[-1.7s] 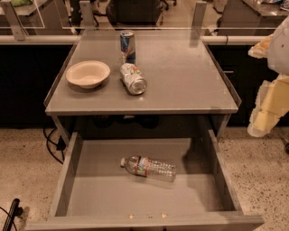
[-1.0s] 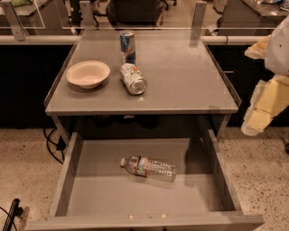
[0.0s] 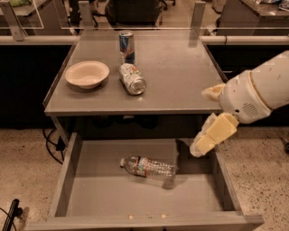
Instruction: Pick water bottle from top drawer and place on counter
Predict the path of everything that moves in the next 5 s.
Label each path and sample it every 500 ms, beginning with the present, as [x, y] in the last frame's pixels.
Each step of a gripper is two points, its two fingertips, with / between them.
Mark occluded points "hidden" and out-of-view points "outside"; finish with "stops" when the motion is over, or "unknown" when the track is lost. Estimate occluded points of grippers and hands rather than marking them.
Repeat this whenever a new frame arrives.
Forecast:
robot gripper with yellow fingers: [194, 153]/[203, 93] [189, 165]/[199, 108] [178, 181]/[191, 127] [164, 200]/[182, 148] [153, 203]/[173, 152] [144, 198]/[165, 147] [142, 200]/[163, 146] [144, 203]/[164, 146] [144, 196]/[161, 140] [143, 187]/[157, 136] [146, 186]/[160, 139]

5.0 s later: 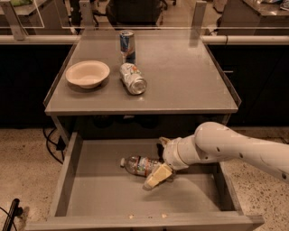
clear plastic water bottle: [149, 167] [149, 166] [149, 165] [149, 164] [149, 163] [153, 162] [161, 150] [170, 136] [176, 128] [182, 120] [183, 103]
robot gripper with yellow fingers: [146, 186]/[160, 139] [148, 184]/[160, 145] [148, 180]/[158, 150] [148, 176]/[156, 153] [148, 175]/[157, 155] [152, 174]/[160, 154] [162, 163]/[170, 142] [172, 151]/[181, 128] [179, 144]/[188, 120] [185, 137]/[195, 111] [187, 120]/[196, 93]

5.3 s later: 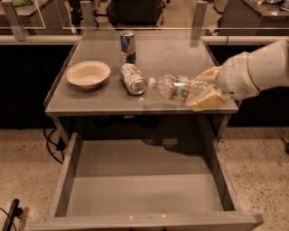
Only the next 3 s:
clear plastic water bottle: [183, 89] [179, 72] [177, 70] [178, 77] [180, 81] [180, 80] [179, 83]
robot gripper with yellow fingers: [187, 105]/[196, 78] [185, 88]/[193, 62] [183, 84]/[191, 60] [182, 91]/[190, 67] [183, 94]/[191, 72] [183, 94]/[190, 72] [183, 95]/[186, 72]

